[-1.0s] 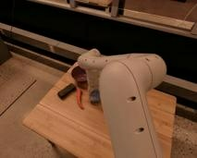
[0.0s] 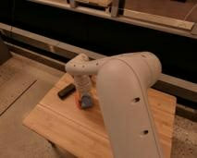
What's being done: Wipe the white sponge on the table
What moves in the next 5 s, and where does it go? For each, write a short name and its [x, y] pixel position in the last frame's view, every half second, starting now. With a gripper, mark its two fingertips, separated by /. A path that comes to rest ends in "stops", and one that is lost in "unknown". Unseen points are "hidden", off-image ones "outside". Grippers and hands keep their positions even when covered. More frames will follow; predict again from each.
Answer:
blue-grey sponge: [87, 101] [93, 104] [99, 106] [106, 109] [104, 104] [103, 100] [99, 98] [95, 96] [93, 94] [89, 94] [84, 98]
robot's right gripper: [87, 99]/[88, 99] [93, 107]/[94, 106] [99, 110]/[100, 110] [106, 105]/[107, 105] [107, 103]/[109, 103] [104, 98]/[105, 98] [98, 95]/[100, 95] [96, 94]/[97, 94] [93, 92]/[94, 92] [89, 92]/[91, 92] [84, 95]/[85, 95]

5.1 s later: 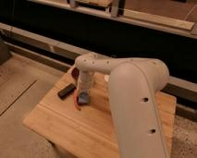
blue-grey sponge: [83, 99] [87, 103] [99, 105] [105, 103] [101, 101] [96, 100] [93, 98] [94, 97] stops
robot's right gripper: [84, 96]/[85, 96] [90, 102]/[92, 102] [103, 103]/[105, 103] [108, 100]/[110, 100] [98, 95]/[99, 95] [95, 96]/[97, 96] [89, 96]/[102, 96] [86, 96]/[105, 95] [86, 95]/[106, 95] [85, 93]/[105, 93] [85, 93]/[105, 93]

